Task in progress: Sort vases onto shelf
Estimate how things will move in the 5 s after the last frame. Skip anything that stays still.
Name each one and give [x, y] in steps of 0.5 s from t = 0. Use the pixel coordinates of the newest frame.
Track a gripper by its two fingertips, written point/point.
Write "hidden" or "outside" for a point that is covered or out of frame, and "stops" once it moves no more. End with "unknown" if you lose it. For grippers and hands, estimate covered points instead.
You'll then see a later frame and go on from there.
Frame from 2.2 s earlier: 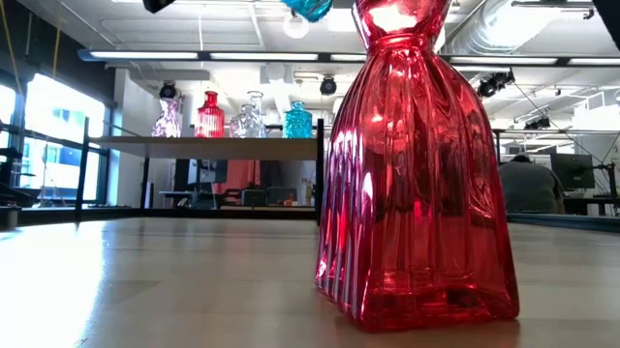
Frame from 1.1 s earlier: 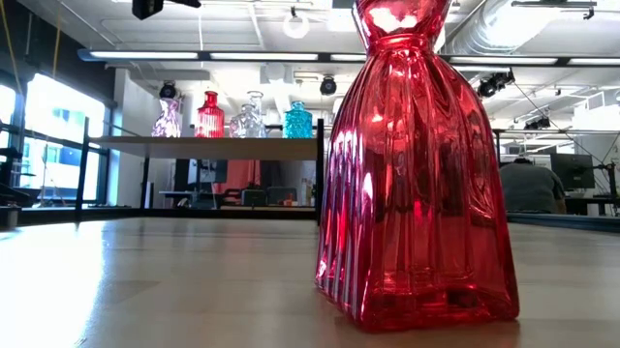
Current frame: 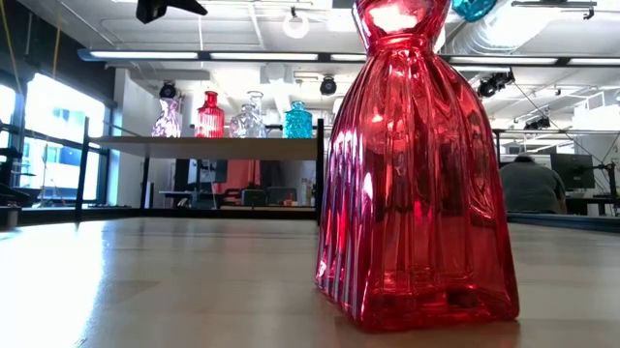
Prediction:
teal textured glass vase: [474, 0] [442, 11] [411, 23] [380, 34] [350, 50] [328, 55] [313, 69] [304, 89] [294, 109] [290, 115] [292, 116]
robot's right gripper: outside/[457, 6] [430, 21]/[440, 40] [407, 29]/[416, 54] [365, 36]/[377, 61] [331, 40]/[346, 62] [313, 43]/[328, 65] [279, 55]/[298, 71] [275, 83]/[295, 97] [276, 98]/[296, 110] [272, 107]/[292, 118] [274, 111]/[294, 121]

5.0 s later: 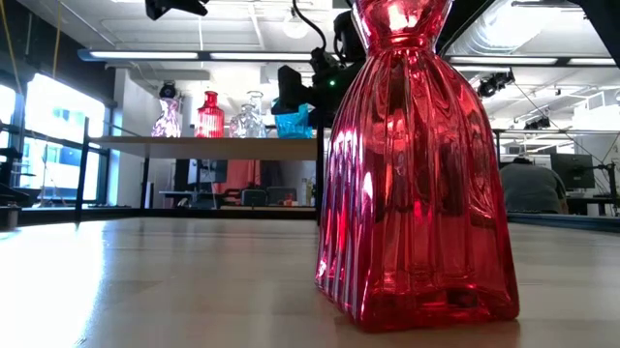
robot's right gripper: [274, 111]/[294, 121] [278, 115]/[299, 124] [277, 116]/[298, 126] [276, 115]/[298, 127] [274, 114]/[300, 129] [273, 111]/[300, 127] [271, 108]/[299, 125] [272, 98]/[300, 116] [273, 89]/[300, 107] [285, 52]/[310, 71] [318, 9]/[333, 45]

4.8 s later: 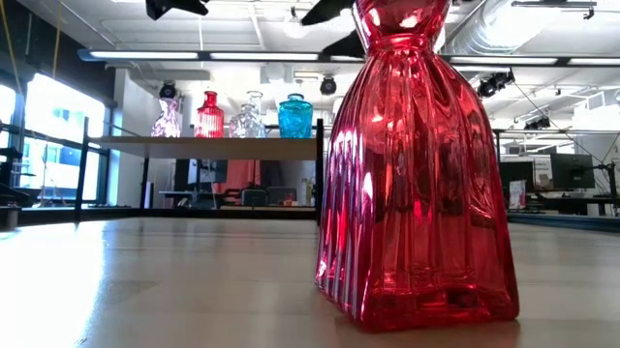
robot's right gripper: [302, 22]/[321, 50] outside/[345, 50] outside/[365, 46] outside outside outside/[444, 24] outside/[462, 75] [407, 13]/[473, 102] [416, 33]/[469, 89] [413, 33]/[452, 73] [426, 50]/[436, 60]

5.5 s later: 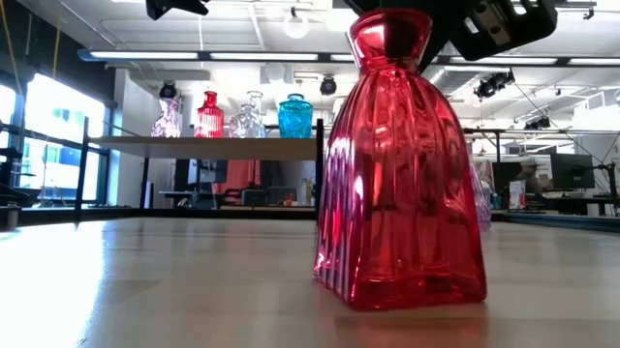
red ribbed square-based glass vase: [398, 167] [342, 109] [286, 50] [252, 15] [257, 28] [257, 33] [270, 47] [285, 56] [289, 63] [291, 67] [292, 74]
robot's left gripper: [208, 13]/[209, 3] [208, 13]/[209, 3] [209, 13]/[211, 3] [218, 29]/[220, 20] [221, 24]/[220, 13] [222, 14]/[217, 5] [232, 38]/[229, 29] [253, 63]/[250, 54] [274, 36]/[271, 24] [276, 31]/[271, 15] [278, 37]/[268, 8]
robot's right gripper: [413, 60]/[413, 61] outside outside outside outside outside [296, 13]/[296, 13] [306, 19]/[306, 19] [310, 25]/[310, 25] [309, 32]/[309, 32] [309, 38]/[309, 38]

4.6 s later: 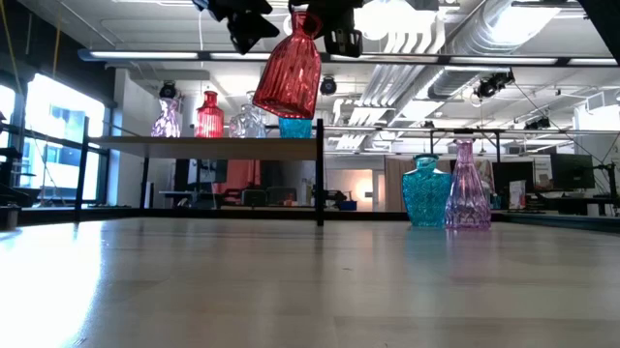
red ribbed square-based glass vase: [291, 68] [293, 75] [299, 86] [296, 76] [295, 47] [297, 57] [300, 61] [298, 57] [297, 55] [297, 55] [287, 52]
robot's left gripper: [277, 33]/[270, 13] [279, 37]/[269, 8] [283, 33]/[274, 4] [287, 30]/outside [287, 51]/[288, 29] [284, 55]/[289, 31] [298, 37]/[296, 12] [320, 55]/[321, 32] [322, 46]/[323, 32] [322, 46]/[323, 32] [313, 37]/[314, 23]
robot's right gripper: [309, 32]/[309, 32] [310, 41]/[310, 41] [314, 54]/[314, 54] [313, 47]/[313, 47] [312, 17]/[312, 17] [312, 28]/[312, 28] [314, 30]/[314, 30] [313, 30]/[313, 30] [314, 31]/[314, 31] [315, 29]/[316, 32] [309, 4]/[314, 21]

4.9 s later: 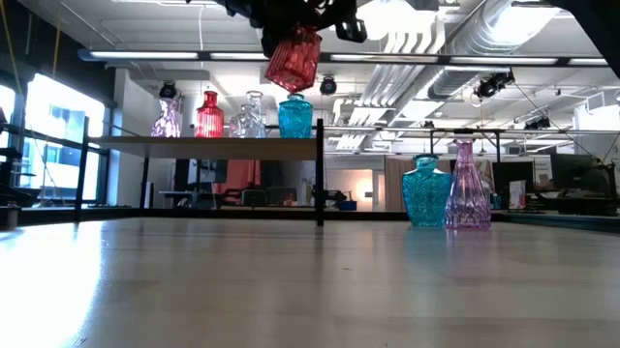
red ribbed square-based glass vase: [296, 52] [249, 50] [192, 15] [157, 4] [128, 0] [156, 37] [175, 72] [186, 90] [195, 104] [199, 109] [199, 111]
robot's left gripper: [318, 43]/[319, 29] [278, 41]/[279, 28] [224, 7]/outside outside outside [173, 21]/[175, 9] [190, 54]/[195, 48] [200, 71]/[207, 68] [206, 87]/[215, 85] [210, 94]/[219, 92] [210, 97]/[219, 95]
robot's right gripper: [310, 12]/[315, 27] outside/[320, 11] outside/[322, 10] outside/[322, 10] outside/[322, 10] outside/[322, 11] [318, 3]/[323, 19] stops

